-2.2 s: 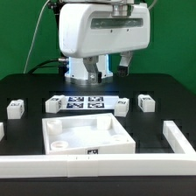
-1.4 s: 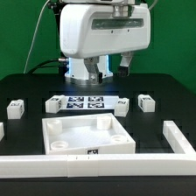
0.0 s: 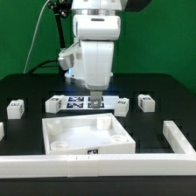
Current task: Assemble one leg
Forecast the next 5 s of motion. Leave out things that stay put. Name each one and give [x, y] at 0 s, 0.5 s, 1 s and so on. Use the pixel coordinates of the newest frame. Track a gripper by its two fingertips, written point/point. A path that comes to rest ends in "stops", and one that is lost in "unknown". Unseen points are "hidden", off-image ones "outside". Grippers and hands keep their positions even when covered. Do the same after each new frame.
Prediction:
white square tabletop: [87, 138] [87, 138] [87, 138] [86, 138] [85, 139] [85, 140] [93, 140] [113, 141] [127, 141] [131, 141] [131, 141]
gripper: [94, 106]/[95, 97] [96, 110]/[91, 100] [88, 115]/[83, 104] [82, 129]/[78, 117] [80, 126]/[79, 120] [79, 124]/[79, 123] [82, 124]/[82, 123] [111, 125]/[111, 123] [121, 124]/[121, 123] [125, 124]/[125, 123] [125, 128]/[124, 120]

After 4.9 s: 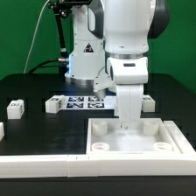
gripper: [125, 127]/[124, 121] [126, 131]/[123, 118] [127, 122]/[125, 110] [130, 106]/[130, 96] [125, 105]/[137, 97] [129, 101]/[152, 97] [129, 100]/[156, 98] [137, 98]/[161, 96] [135, 98]/[159, 96] [137, 98]/[160, 95] [138, 102]/[160, 100]

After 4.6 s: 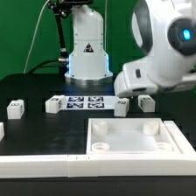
white table leg with tags: [146, 103] [148, 103] [149, 102] [148, 94] [148, 87] [149, 84] [151, 82] [152, 81] [153, 86] [157, 97] [163, 110]
gripper: [137, 97]/[160, 95] [137, 102]/[160, 100] [144, 102]/[155, 101] [144, 102]/[154, 101] [142, 87]/[153, 85] [143, 87]/[154, 85] [144, 75]/[156, 73] [144, 79]/[157, 77] [145, 81]/[158, 79] [146, 93]/[160, 91] [154, 104]/[169, 102]

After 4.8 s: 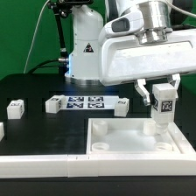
white table leg with tags: [164, 107] [163, 113] [163, 119] [164, 126] [164, 128] [165, 130] stops
gripper: [154, 103]/[169, 100] [153, 105]/[169, 102] [152, 115]/[168, 113] [154, 123]/[169, 120] [153, 126]/[168, 124] [145, 127]/[176, 122] [146, 122]/[180, 116] [150, 122]/[184, 116] [146, 121]/[180, 111] [146, 121]/[181, 113] [146, 122]/[181, 116]

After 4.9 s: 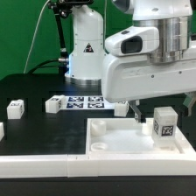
white square tabletop: [130, 141] [131, 141] [132, 141] stops
gripper: [145, 122]/[181, 116] [153, 122]/[175, 118] [156, 121]/[172, 119] [159, 119]/[176, 120] [162, 118]/[175, 122] [165, 117]/[177, 123] [156, 117]/[189, 123] [152, 119]/[190, 118] [154, 122]/[189, 117] [162, 120]/[178, 118] [159, 120]/[177, 120]

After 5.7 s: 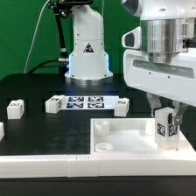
gripper: [160, 118]/[172, 123] [159, 117]/[176, 124] [150, 118]/[187, 124] [153, 119]/[192, 120] [155, 121]/[185, 118] [162, 121]/[178, 119] [160, 120]/[178, 121] [160, 119]/[175, 122] [161, 118]/[172, 123] [156, 116]/[185, 125] [157, 118]/[194, 121]

